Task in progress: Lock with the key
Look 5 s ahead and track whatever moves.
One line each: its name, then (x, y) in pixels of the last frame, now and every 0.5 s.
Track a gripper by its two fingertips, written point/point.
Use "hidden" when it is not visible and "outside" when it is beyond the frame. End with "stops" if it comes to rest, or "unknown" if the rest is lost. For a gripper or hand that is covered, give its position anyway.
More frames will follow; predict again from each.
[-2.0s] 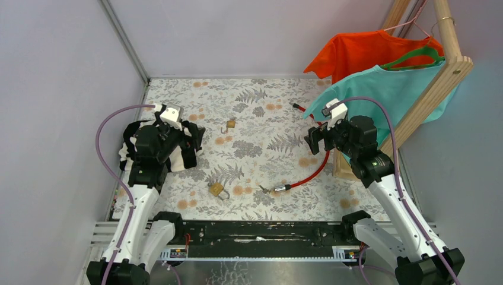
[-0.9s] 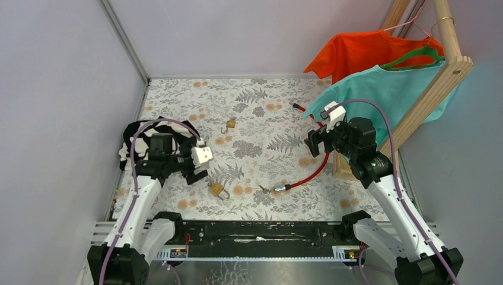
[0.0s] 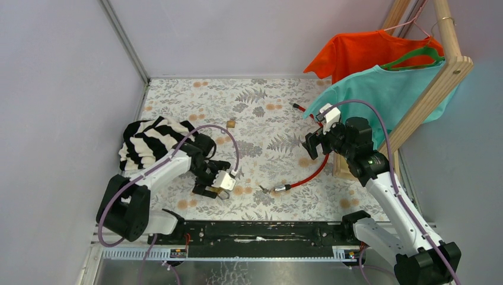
large brass padlock: (219, 191) hidden hidden (244, 169) (254, 161) (256, 160) (256, 159) (258, 162) (261, 167) (263, 154) (262, 156)
robot's left gripper: (220, 176)/(211, 195) (222, 180)/(213, 196) (221, 183)/(216, 193) (243, 157)/(243, 169) (253, 155)/(254, 166) (253, 156)/(254, 167) (253, 154)/(254, 165) (251, 150)/(254, 169) (255, 154)/(255, 175) (260, 153)/(261, 170) (263, 157)/(263, 161)
robot's right gripper: (303, 143)/(321, 129) (303, 144)/(320, 130) (302, 144)/(319, 130) (283, 156)/(292, 137) (271, 173)/(271, 151) (264, 170)/(264, 158) (260, 163)/(260, 161) (261, 163)/(261, 162) (264, 166)/(264, 165) (266, 151)/(266, 150) (265, 154)/(265, 153)

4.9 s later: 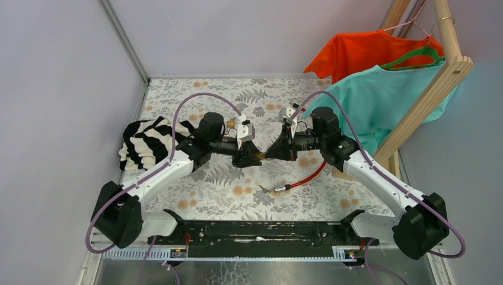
large brass padlock: (262, 156) (263, 154) (261, 158) (261, 159) (260, 160) (259, 162) (259, 165) (259, 166) (258, 167) (256, 169) (251, 173)
robot's left gripper: (262, 154)/(263, 162) (261, 158)/(262, 161) (259, 161)/(259, 164) (258, 163)/(259, 166) (258, 163)/(259, 166) (258, 165)/(258, 168) (258, 169)/(258, 172) (259, 171)/(259, 173) (257, 172)/(258, 174) (254, 174)/(255, 177) (249, 178)/(249, 180)
robot's right gripper: (265, 154)/(265, 154) (267, 158)/(268, 147) (271, 164)/(271, 153) (269, 162)/(269, 159) (268, 159)/(268, 159) (266, 162)/(266, 162) (266, 164)/(266, 164) (265, 166)/(265, 166) (263, 166)/(263, 166) (260, 169)/(260, 169) (254, 173)/(254, 173)

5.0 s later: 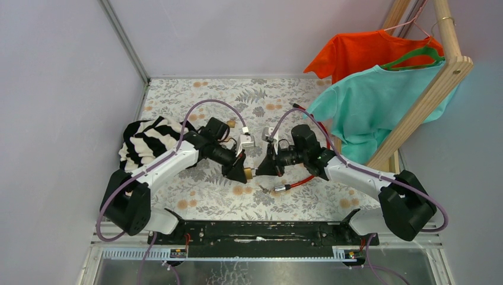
large brass padlock: (251, 173) (250, 169) (256, 162) (262, 154) (262, 153) (264, 152) (266, 152) (266, 153) (267, 152) (271, 150) (271, 151)
robot's left gripper: (249, 178)/(249, 181) (248, 173)/(248, 176) (259, 158)/(259, 162) (260, 157)/(260, 161) (261, 155)/(261, 159) (262, 156)/(262, 160) (260, 146)/(260, 163) (258, 150)/(258, 155) (258, 153)/(258, 153) (244, 154)/(244, 154) (220, 171)/(220, 171)
robot's right gripper: (254, 173)/(254, 173) (254, 172)/(254, 172) (263, 168)/(262, 157) (262, 165)/(263, 154) (266, 162)/(267, 153) (267, 155)/(267, 155) (272, 151)/(272, 151) (273, 154)/(273, 154) (274, 152)/(274, 152) (277, 152)/(277, 152) (278, 152)/(278, 152)

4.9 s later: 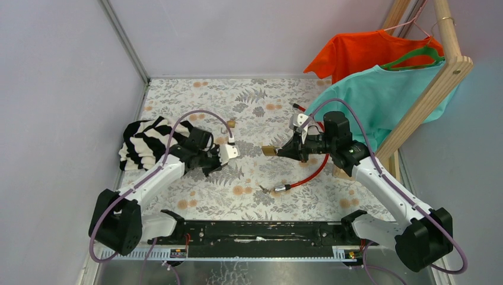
large brass padlock: (271, 150) (271, 152) (270, 153) (268, 158) (264, 160) (229, 159) (217, 158) stops
robot's left gripper: (222, 168)/(222, 168) (220, 173)/(220, 175) (224, 152)/(230, 169) (263, 144)/(264, 164) (267, 161)/(267, 162) (226, 158)/(227, 160) (219, 158)/(220, 159) (214, 151)/(221, 159) (215, 132)/(224, 138) (223, 126)/(230, 130) (226, 129)/(228, 129)
robot's right gripper: (278, 152)/(278, 152) (277, 153)/(277, 153) (276, 154)/(276, 154) (272, 160)/(272, 160) (271, 163)/(271, 160) stops

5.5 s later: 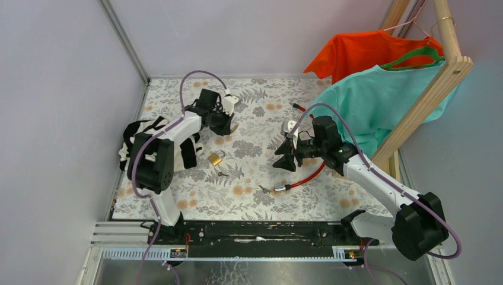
small brass padlock: (233, 128) (246, 142) (264, 163) (266, 165) (266, 166) (267, 163) (268, 162) stops
robot's left gripper: (229, 132)/(229, 132) (240, 143)/(240, 143) (257, 163)/(257, 163) (259, 164)/(259, 164) (260, 165)/(260, 165) (257, 152)/(256, 169) (261, 155)/(260, 170) (263, 159)/(262, 167) stops
robot's right gripper: (273, 165)/(274, 154) (271, 163)/(273, 151) (272, 170)/(272, 153) (268, 170)/(267, 161) (267, 166)/(267, 166) (271, 164)/(271, 164) (271, 162)/(271, 162) stops

